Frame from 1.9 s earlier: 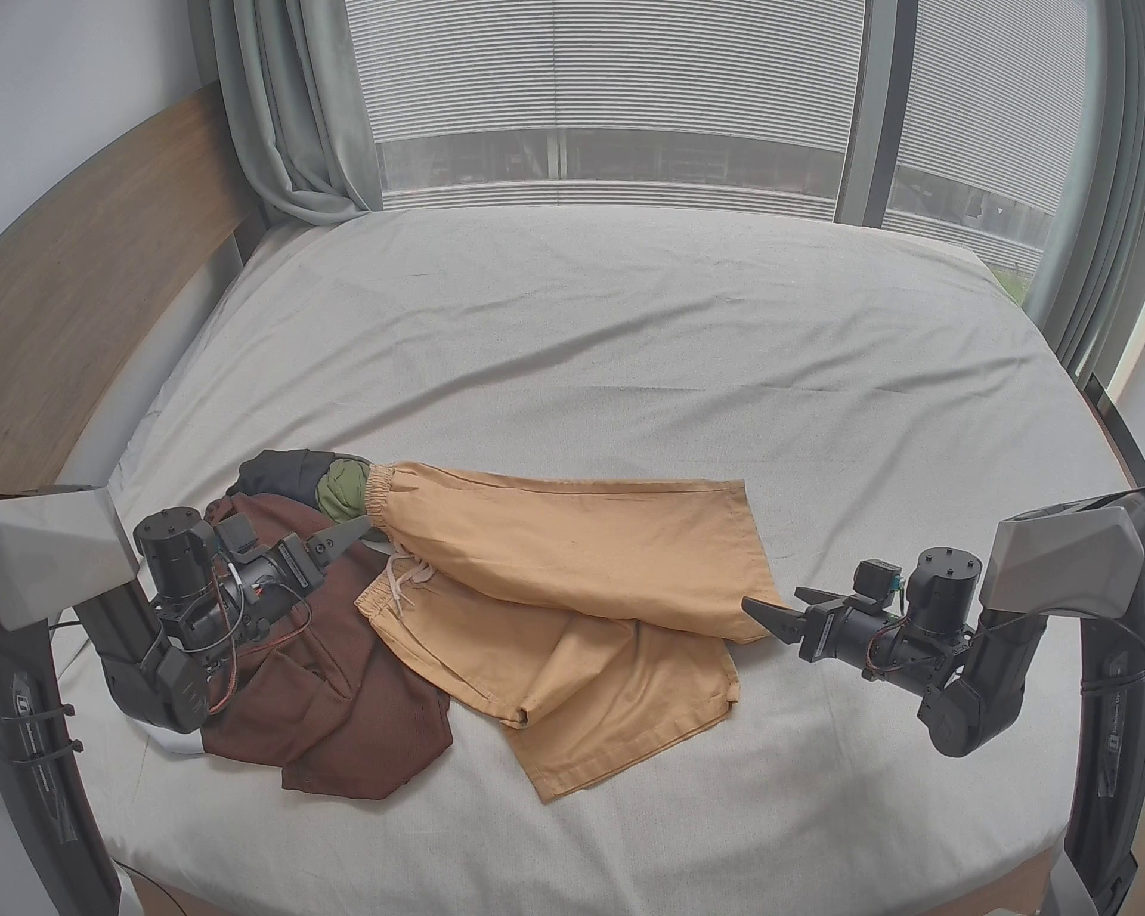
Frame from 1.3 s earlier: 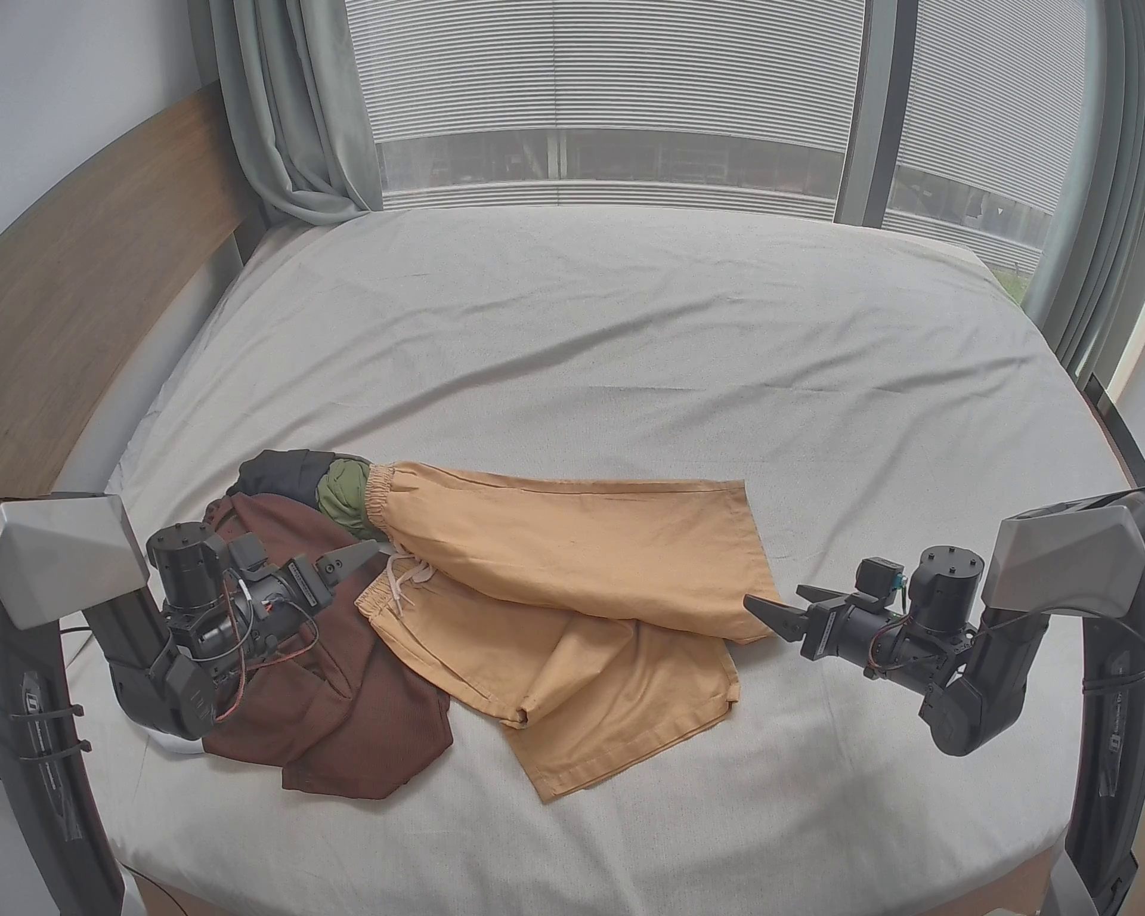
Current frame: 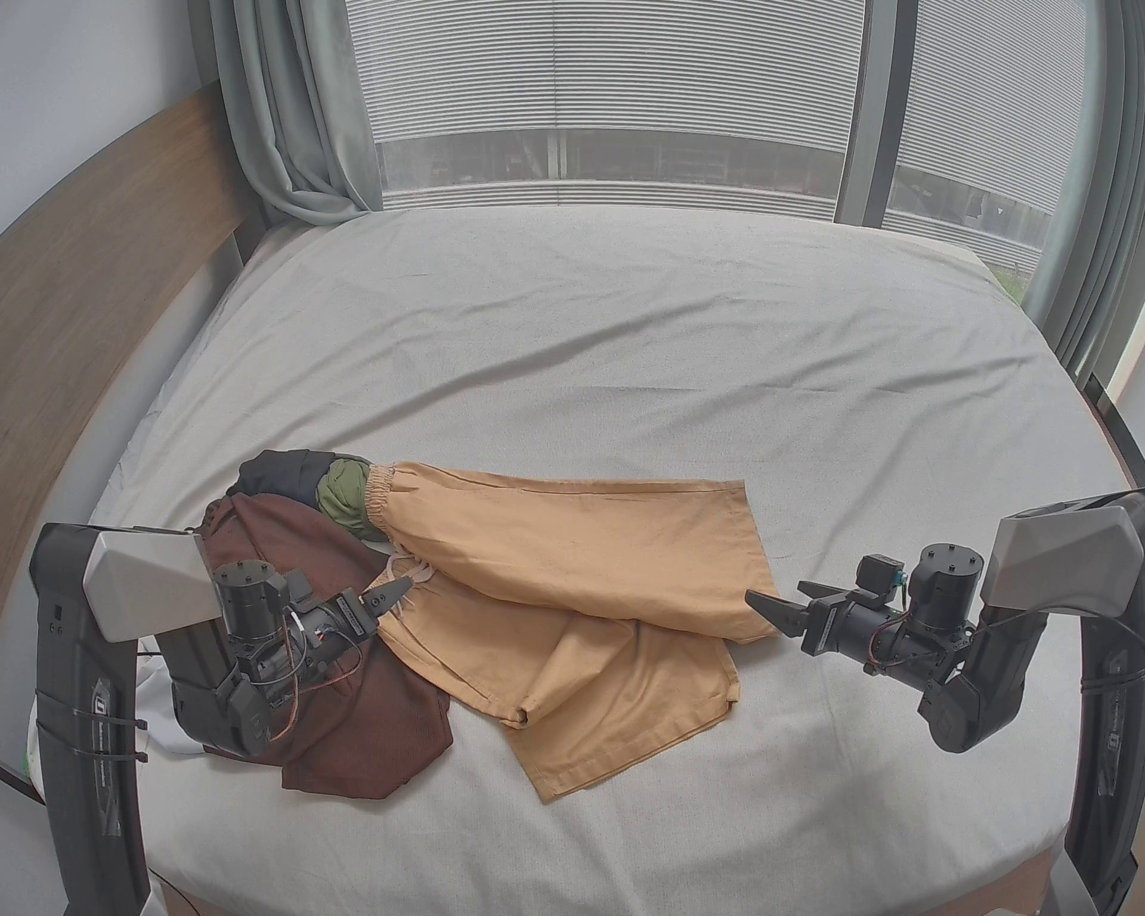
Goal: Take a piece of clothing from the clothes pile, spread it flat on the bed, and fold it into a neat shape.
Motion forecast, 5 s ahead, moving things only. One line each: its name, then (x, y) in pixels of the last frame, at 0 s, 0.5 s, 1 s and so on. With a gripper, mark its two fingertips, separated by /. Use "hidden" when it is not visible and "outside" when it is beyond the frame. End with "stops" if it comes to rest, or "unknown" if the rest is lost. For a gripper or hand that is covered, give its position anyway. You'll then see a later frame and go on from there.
tan drawstring shorts: (576, 605) (576, 605) (576, 605) (576, 605) (576, 605) (576, 606) (573, 611) (574, 619) (576, 626) stops
robot's left gripper: (360, 606)/(406, 580) (370, 596)/(394, 583) (381, 587)/(385, 585) (381, 586)/(385, 584) (382, 586)/(385, 583) (381, 586)/(385, 584) (372, 603)/(376, 601) (339, 622)/(343, 620) (350, 664)/(354, 662) (357, 673)/(362, 672) (356, 673)/(361, 671)
robot's right gripper: (751, 590)/(803, 582) (753, 589)/(804, 580) (745, 641)/(796, 630) (723, 685)/(775, 671) (700, 699)/(752, 687) (723, 690)/(727, 689) (745, 681)/(747, 680) (775, 633)/(778, 633) (785, 606)/(788, 606) (763, 608)/(803, 609) (774, 686)/(827, 683)

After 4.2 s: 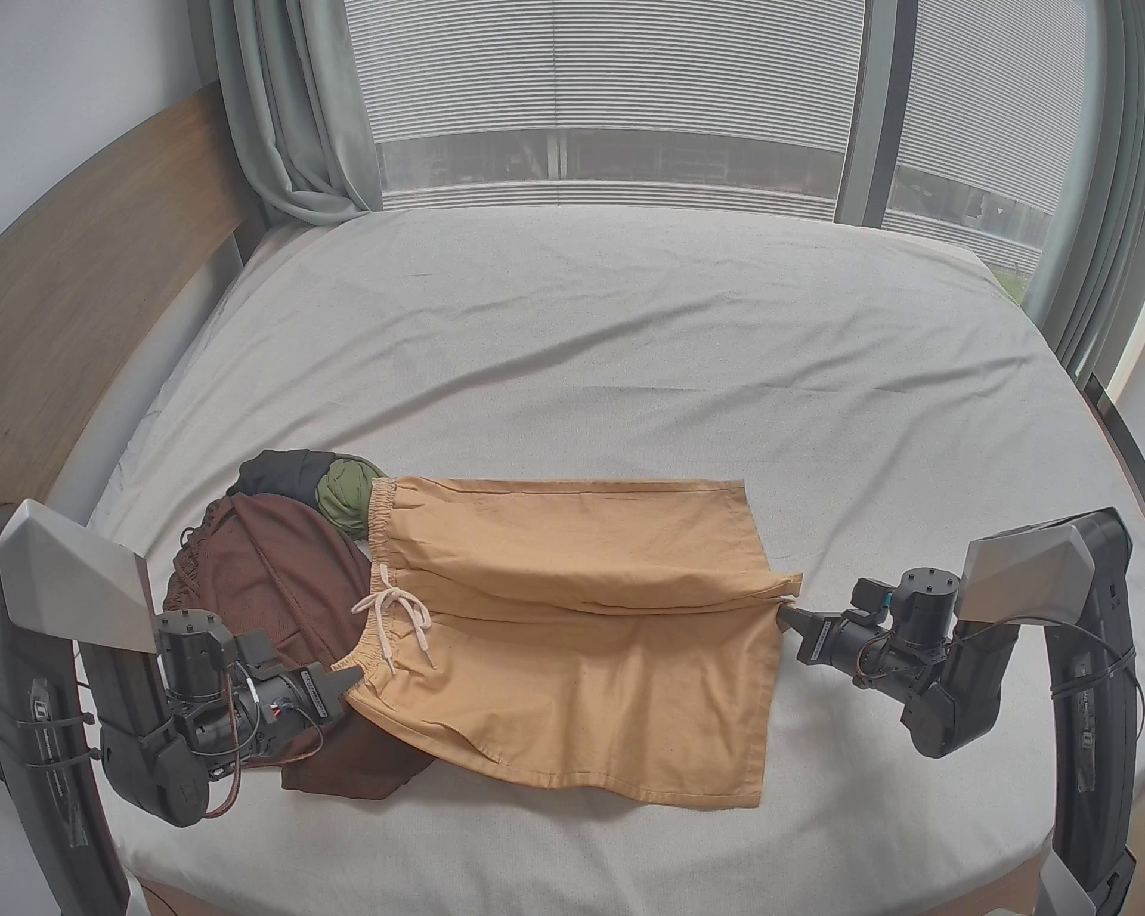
tan drawstring shorts: (578, 628) (578, 628) (578, 628) (578, 628) (578, 628) (578, 628) (578, 629) (579, 635) (581, 648) (584, 663) (585, 667)
robot's left gripper: (355, 670)/(359, 669) (357, 674)/(361, 672) (357, 674)/(361, 672) (358, 674)/(363, 673) (358, 675)/(362, 673) (358, 674)/(363, 673) (359, 674)/(364, 673) (361, 680)/(365, 679) (354, 709)/(359, 709) (352, 751)/(356, 751) (348, 773)/(353, 774)
robot's right gripper: (783, 606)/(786, 607) (761, 623)/(812, 623) (773, 722)/(826, 715) (754, 771)/(809, 760) (727, 798)/(783, 786) (704, 795)/(760, 790) (724, 788)/(740, 787) (746, 781)/(749, 781) (768, 794)/(771, 794) (778, 813)/(781, 813) (779, 816)/(782, 815)

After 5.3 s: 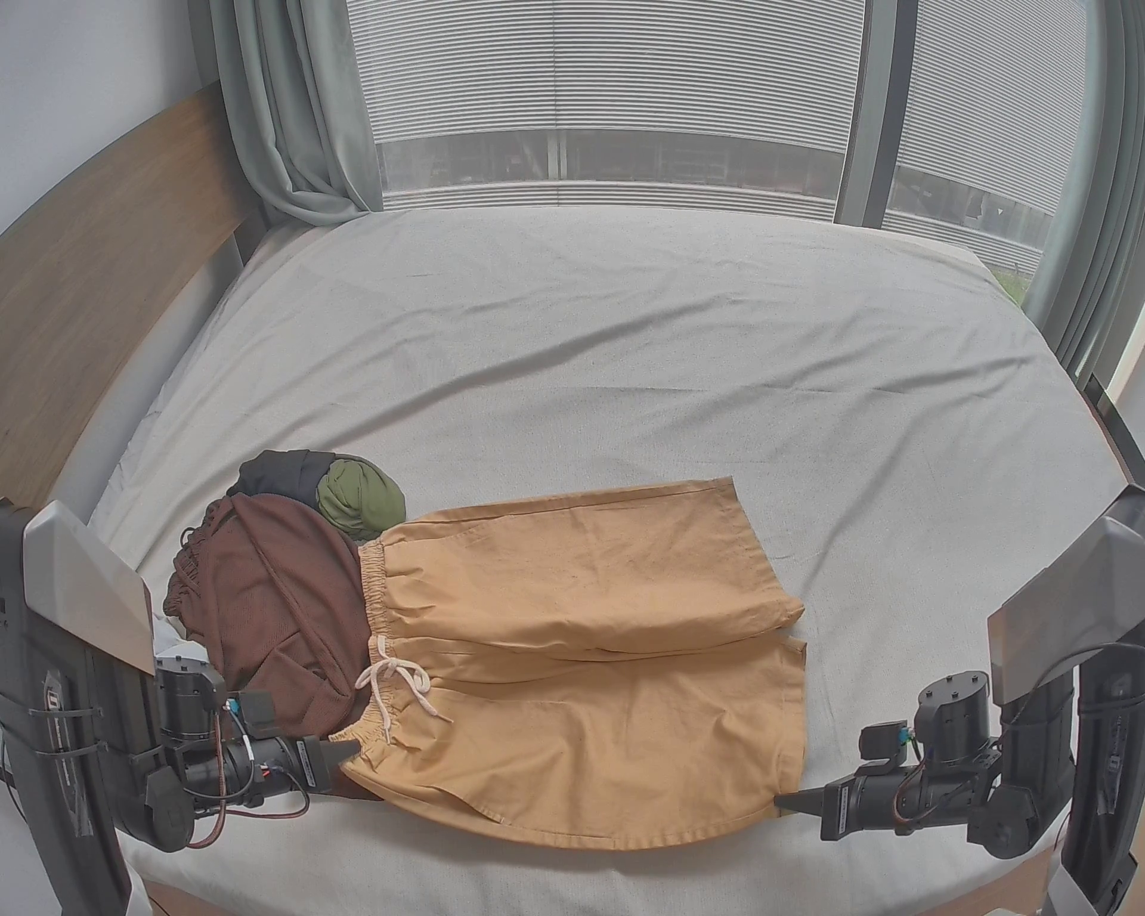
tan drawstring shorts: (585, 666) (579, 646) (574, 627) (572, 612) (574, 602) (576, 592) (582, 587) (588, 581) (594, 575) (601, 569) (600, 567)
robot's left gripper: (352, 746)/(357, 747) (359, 687)/(364, 686) (358, 655)/(362, 654) (350, 626)/(354, 624) (351, 613)/(355, 610) (348, 593)/(352, 590) (344, 581)/(348, 578) (339, 566)/(343, 562) (339, 561)/(342, 557) (333, 554)/(336, 551) (335, 544)/(338, 540)
robot's right gripper: (778, 798)/(781, 797) (782, 735)/(785, 734) (785, 697)/(787, 697) (783, 649)/(785, 650) (792, 610)/(795, 611) (792, 589)/(794, 590) (788, 567)/(790, 568) (795, 513)/(797, 515) (799, 482)/(801, 484) (796, 445)/(798, 447) (782, 450)/(784, 452)

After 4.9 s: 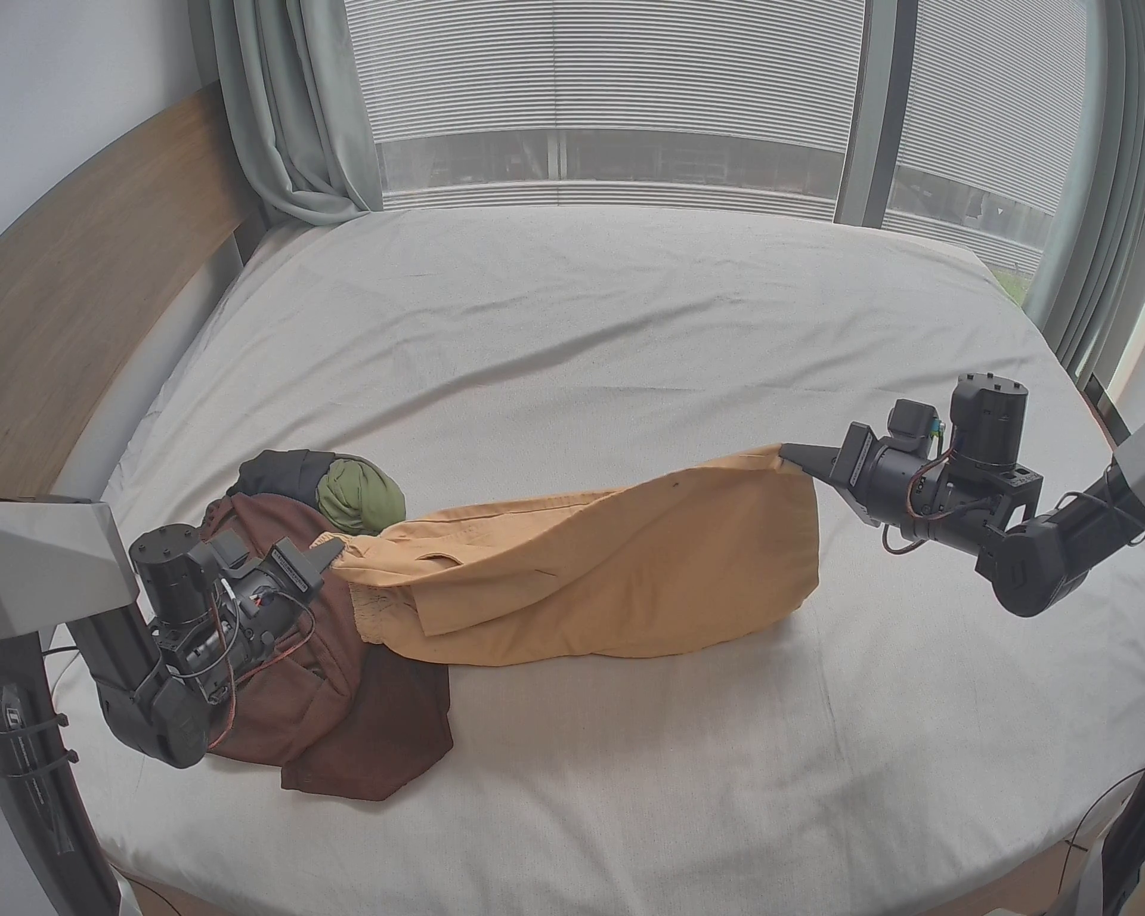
tan drawstring shorts: (601, 567) (596, 569) (589, 567) (585, 566) (582, 566) (578, 567) stops
robot's left gripper: (335, 545)/(337, 542) (342, 542)/(345, 539) (347, 542)/(350, 538) (346, 541)/(349, 537) (345, 540)/(348, 537) (331, 554)/(361, 514) (328, 548)/(364, 502) (333, 533)/(373, 489) (332, 544)/(381, 514) (324, 567)/(387, 560) (326, 579)/(389, 573)
robot's right gripper: (785, 448)/(787, 450) (770, 448)/(772, 450) (754, 446)/(757, 448) (745, 452)/(748, 454) (742, 452)/(744, 454) (725, 436)/(754, 463) (725, 466)/(767, 502) (742, 532)/(778, 559) (748, 548)/(784, 575) (731, 583)/(771, 606) (714, 614)/(755, 636)

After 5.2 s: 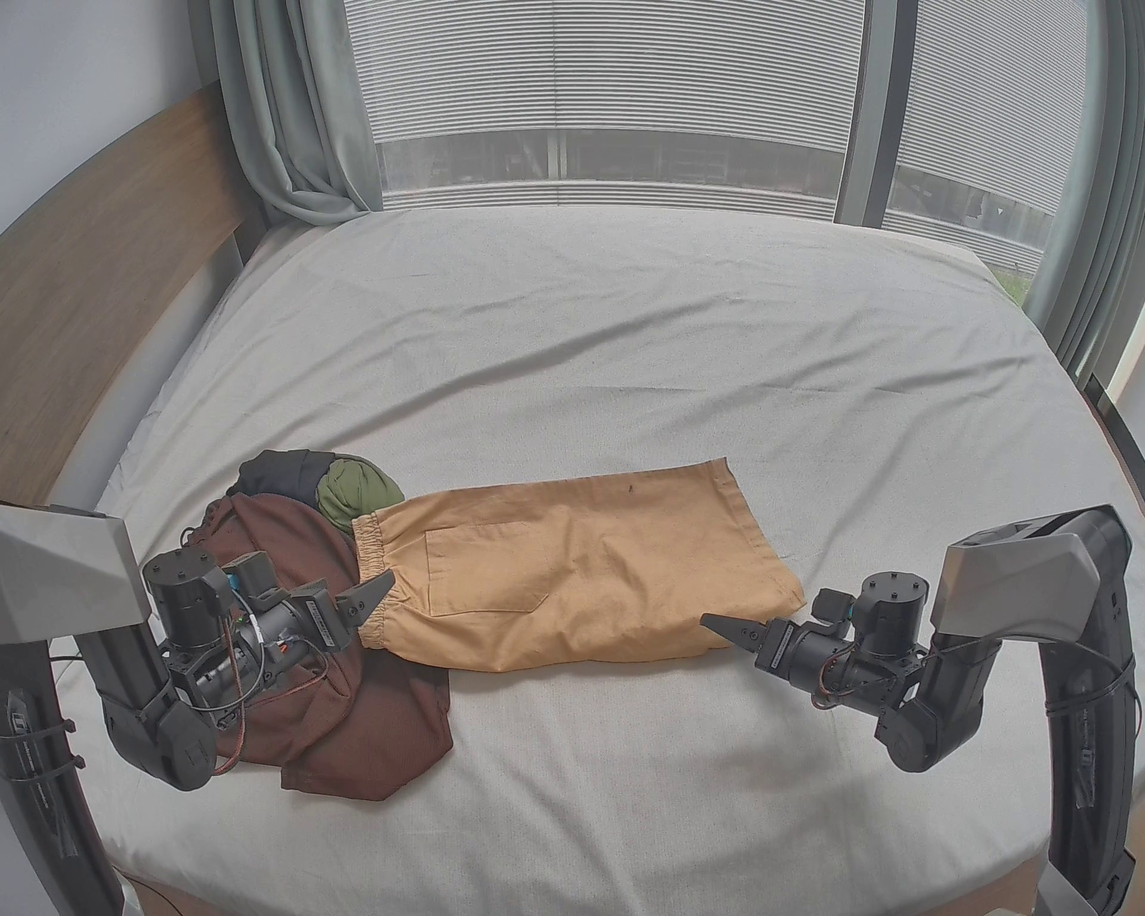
tan drawstring shorts: (574, 571) (574, 571) (574, 571) (576, 572) (585, 580) (617, 612) (655, 648) (658, 655) stops
robot's left gripper: (326, 580)/(389, 574) (326, 579)/(389, 573) (329, 580)/(392, 574) (331, 583)/(393, 577) (332, 587)/(395, 580) (334, 592)/(396, 585) (342, 603)/(402, 593) (356, 615)/(415, 602) (373, 629)/(430, 611) (383, 658)/(441, 641) (408, 674)/(464, 657)
robot's right gripper: (707, 615)/(748, 636) (674, 629)/(718, 647) (655, 608)/(701, 629) (667, 624)/(681, 631) (688, 633)/(690, 634) (727, 667)/(730, 668) (769, 705)/(772, 705) (767, 712)/(785, 713) (718, 770)/(773, 759) (678, 758)/(732, 739) (684, 738)/(738, 721)

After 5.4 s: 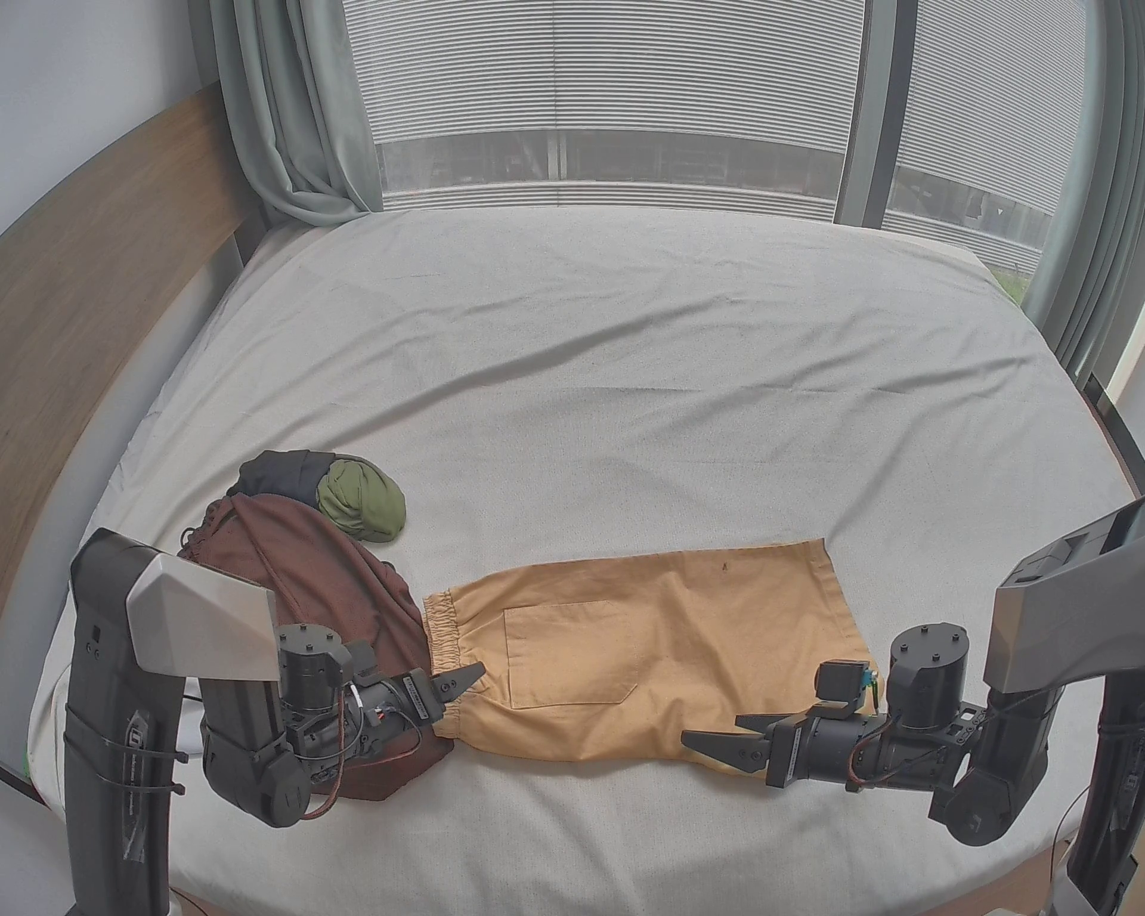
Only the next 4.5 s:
tan drawstring shorts: (655, 660) (655, 660) (655, 660) (655, 660) (655, 658) (642, 658) (629, 657) (615, 657) (592, 652) (589, 649)
robot's left gripper: (423, 682)/(480, 665) (443, 695)/(502, 679) (454, 694)/(514, 677) (457, 679)/(516, 661) (474, 663)/(484, 660) (478, 627)/(484, 623) (460, 633)/(466, 629) (432, 635)/(438, 631) (404, 621)/(410, 617) (412, 607)/(418, 603)
robot's right gripper: (686, 731)/(739, 715) (686, 730)/(739, 714) (685, 730)/(738, 714) (684, 726)/(737, 711) (683, 724)/(737, 709) (694, 701)/(747, 691) (701, 689)/(753, 682) (711, 683)/(762, 679) stops

